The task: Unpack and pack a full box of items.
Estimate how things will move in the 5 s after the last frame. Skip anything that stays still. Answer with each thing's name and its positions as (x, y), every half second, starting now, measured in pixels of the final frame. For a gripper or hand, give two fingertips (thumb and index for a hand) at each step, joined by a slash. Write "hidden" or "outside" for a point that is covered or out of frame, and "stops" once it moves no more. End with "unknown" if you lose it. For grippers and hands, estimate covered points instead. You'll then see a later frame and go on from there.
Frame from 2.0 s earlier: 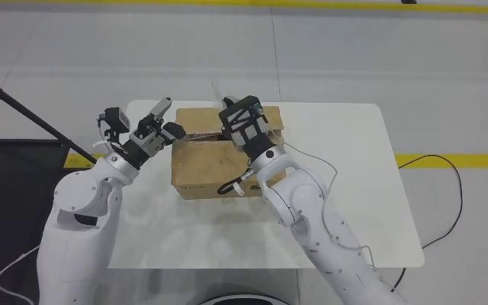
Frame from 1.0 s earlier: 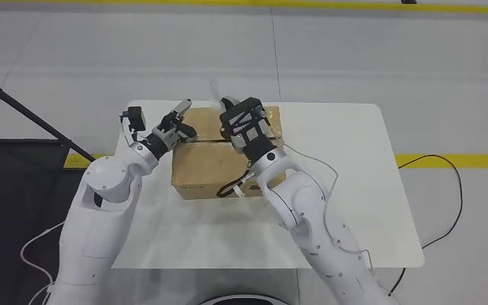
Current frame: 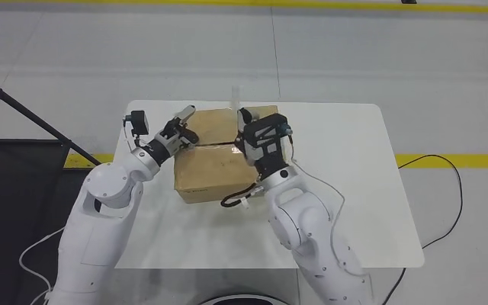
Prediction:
brown cardboard box: (230, 154) (232, 155) (233, 155) (237, 155) (241, 156) stops
clear packing tape strip: (222, 132) (230, 137) (236, 140) (237, 141) (240, 142) stops
robot's left gripper: (192, 136)/(192, 106) (199, 136)/(201, 106) (207, 134)/(211, 104) (214, 131)/(220, 102) (223, 134)/(233, 106) (224, 136)/(236, 109) (225, 138)/(237, 111) (226, 139)/(238, 112) (227, 139)/(239, 113) (226, 141)/(237, 114) (225, 141)/(235, 115)
robot's right gripper: (237, 110)/(238, 110) (257, 112)/(258, 112) (269, 117)/(269, 117) (275, 121)/(275, 121) (278, 124)/(278, 124) (276, 124)/(281, 124) (278, 123)/(291, 124) (294, 121)/(312, 123) (279, 133)/(284, 132) (246, 131)/(246, 131) (245, 141)/(245, 140)

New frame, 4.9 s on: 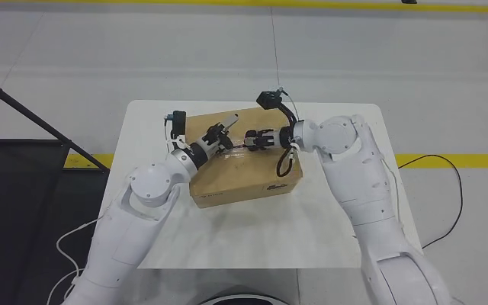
brown cardboard box: (243, 156) (242, 156) (242, 156) (242, 156) (241, 156) (235, 158) (232, 159) (234, 158) (239, 158) stops
clear packing tape strip: (240, 146) (240, 146) (240, 145) (239, 144) (237, 145) (233, 146) (230, 147) (233, 148) (237, 148) stops
robot's left gripper: (225, 141)/(236, 114) (224, 142)/(234, 115) (222, 141)/(232, 115) (218, 139)/(226, 111) (195, 129)/(195, 99) (160, 135)/(151, 106) (160, 150)/(152, 124) (171, 153)/(166, 128) (178, 149)/(175, 124) (181, 146)/(179, 121) (181, 146)/(178, 121)
robot's right gripper: (243, 141)/(244, 141) (256, 139)/(256, 139) (277, 128)/(278, 128) (291, 125)/(291, 125) (288, 130)/(289, 130) (283, 139)/(283, 139) (274, 123)/(275, 123) (250, 131)/(250, 131) (232, 137)/(233, 137) (218, 145)/(219, 145) (206, 146)/(207, 146)

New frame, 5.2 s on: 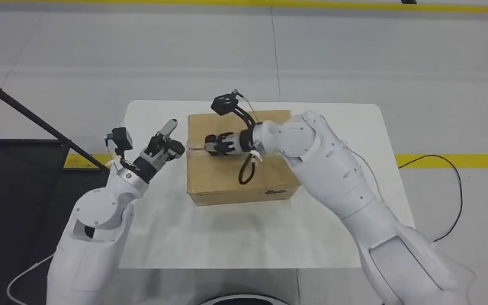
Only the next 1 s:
robot's left gripper: (178, 145)/(174, 120) (156, 140)/(141, 115) (148, 146)/(132, 123)
robot's right gripper: (204, 146)/(204, 146) (240, 144)/(240, 144) (325, 138)/(325, 138)

